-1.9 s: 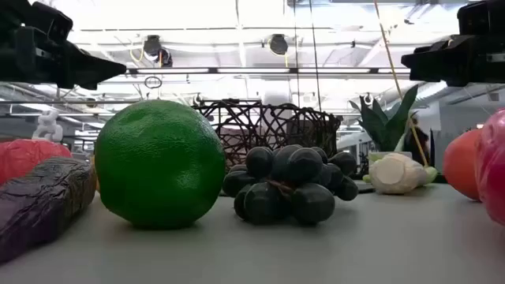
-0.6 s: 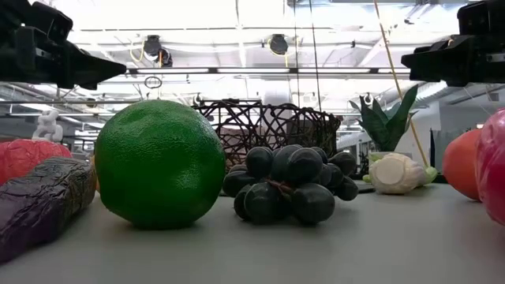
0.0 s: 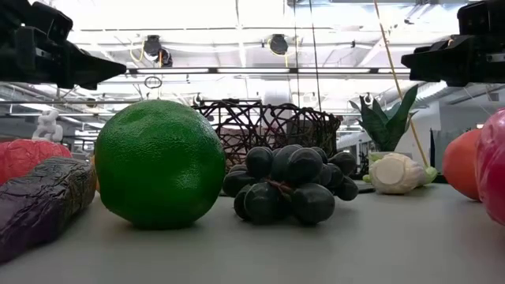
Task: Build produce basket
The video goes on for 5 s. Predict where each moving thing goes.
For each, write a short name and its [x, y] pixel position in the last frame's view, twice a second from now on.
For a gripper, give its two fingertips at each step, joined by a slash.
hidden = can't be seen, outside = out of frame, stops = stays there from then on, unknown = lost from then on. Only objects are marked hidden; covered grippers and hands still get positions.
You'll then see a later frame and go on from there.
robot's left gripper: [125, 67]/[125, 67] [125, 67]/[125, 67] [125, 67]/[125, 67] [125, 67]/[125, 67] [125, 67]/[125, 67] [125, 67]/[125, 67] [125, 66]/[125, 66] [125, 58]/[125, 57] [122, 15]/[122, 14] outside outside
robot's right gripper: [407, 71]/[407, 71] [407, 71]/[407, 71] [407, 71]/[407, 71] [407, 62]/[406, 62] [403, 27]/[403, 28] outside outside outside [371, 27]/[371, 27] [374, 53]/[374, 54] [382, 88]/[382, 89]

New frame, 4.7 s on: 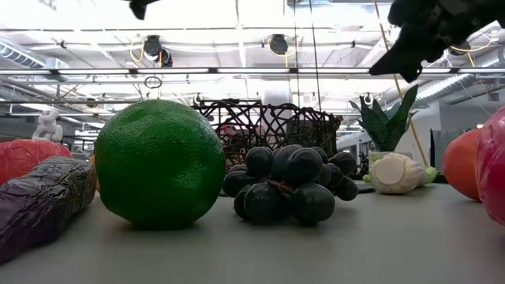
white fennel with green stalks: [399, 174] [399, 174] [399, 174] [399, 174] [399, 174] [402, 174] [406, 174] [406, 174] [411, 172] [417, 163] [402, 130]
round orange fruit: [481, 165] [481, 165] [481, 165] [481, 165] [481, 165] [481, 165] [484, 165] [484, 165] [491, 165] [501, 164] [499, 164]
robot's left gripper: outside [218, 0]/outside outside [218, 1]/outside [217, 4]/[217, 3] [216, 6]/[216, 5] [213, 12]/[213, 11] stops
robot's right gripper: [373, 69]/[373, 69] [388, 102]/[388, 102] [392, 138]/[392, 138] [396, 155]/[405, 157] [393, 158]/[408, 159] [380, 167]/[385, 168] [379, 153]/[381, 154] [375, 157]/[389, 162] [373, 170]/[382, 171] [368, 143]/[368, 143] [378, 109]/[379, 109]

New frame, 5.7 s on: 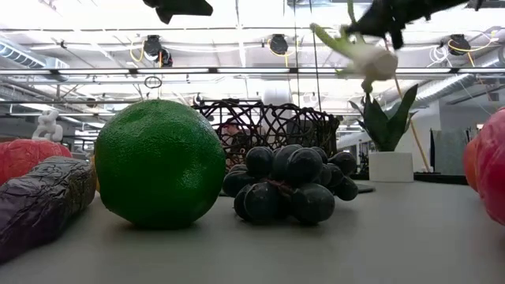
white fennel with green stalks: [365, 57] [316, 60] [268, 63] [256, 79] [253, 99] [251, 115] [249, 119] [245, 123] stops
robot's left gripper: [213, 12]/[213, 11] [214, 11]/[214, 10] [213, 13]/[213, 12] [210, 20]/[210, 19] [210, 20]/[210, 19] [210, 20]/[210, 19] [209, 20]/[209, 19] [208, 22]/[208, 21] [204, 31]/[204, 30] [198, 19]/[198, 18] [187, 0]/outside
robot's right gripper: [346, 30]/[347, 30] outside [263, 24]/[263, 25] [249, 59]/[250, 60] [251, 84]/[252, 85] [255, 91]/[255, 91] [259, 100]/[262, 101] [257, 90]/[264, 95] [300, 79]/[303, 85] [356, 54]/[351, 63] [370, 50]/[363, 60]

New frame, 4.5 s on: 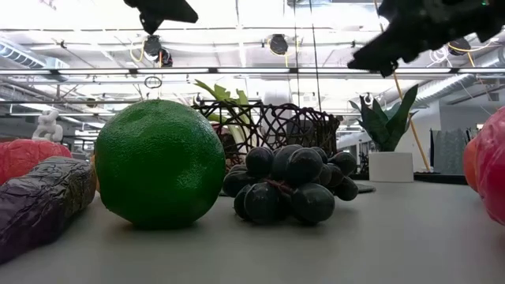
robot's left gripper: [198, 19]/[198, 18] [187, 0]/outside outside [135, 90]/[122, 75] [120, 118]/[105, 127] [116, 148]/[102, 156] [106, 151]/[125, 153] [103, 155]/[128, 155] [105, 163]/[130, 161] [95, 178]/[121, 176] [106, 174]/[119, 174]
robot's right gripper: [356, 54]/[351, 63] [370, 50]/[363, 60] [389, 53]/[377, 66] [392, 47]/[379, 61] [398, 61]/[384, 71] [378, 75]/[369, 80] [375, 82]/[367, 86] stops

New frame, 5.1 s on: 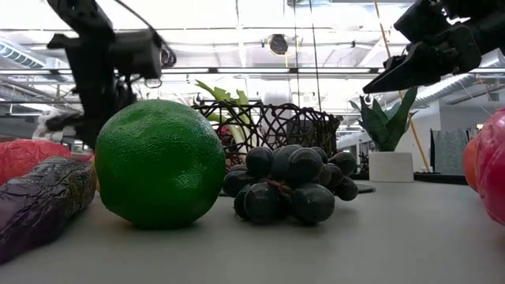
red chili pepper: [110, 163] [148, 58] [206, 10] [223, 68] [230, 109] [228, 128] [230, 140] [229, 147] stops
robot's left gripper: [114, 164]/[128, 164] [161, 65]/[169, 58] [211, 13]/[219, 3] [224, 65]/[235, 58] [225, 100]/[236, 94] [223, 116]/[234, 111] [221, 118]/[239, 111] [214, 70]/[233, 60] [192, 35]/[206, 28] [191, 30]/[199, 24] outside
robot's right gripper: [376, 83]/[368, 86] [376, 82]/[368, 86] [376, 82]/[368, 86] [376, 83]/[368, 86] [376, 83]/[368, 86] [376, 83]/[368, 86] [376, 83]/[368, 86] [377, 84]/[368, 86] [385, 76]/[374, 84] [451, 43]/[422, 67] outside/[483, 57]

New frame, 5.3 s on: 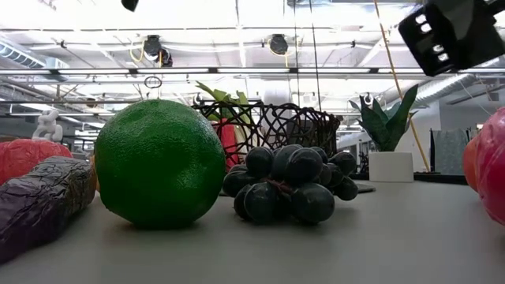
red and yellow mango: [502, 167] [503, 167] [496, 117] [491, 77] hidden hidden hidden hidden hidden hidden [304, 6]
robot's right gripper: outside/[478, 44] outside/[489, 104] outside/[465, 166] outside/[430, 35] outside outside outside outside outside outside outside

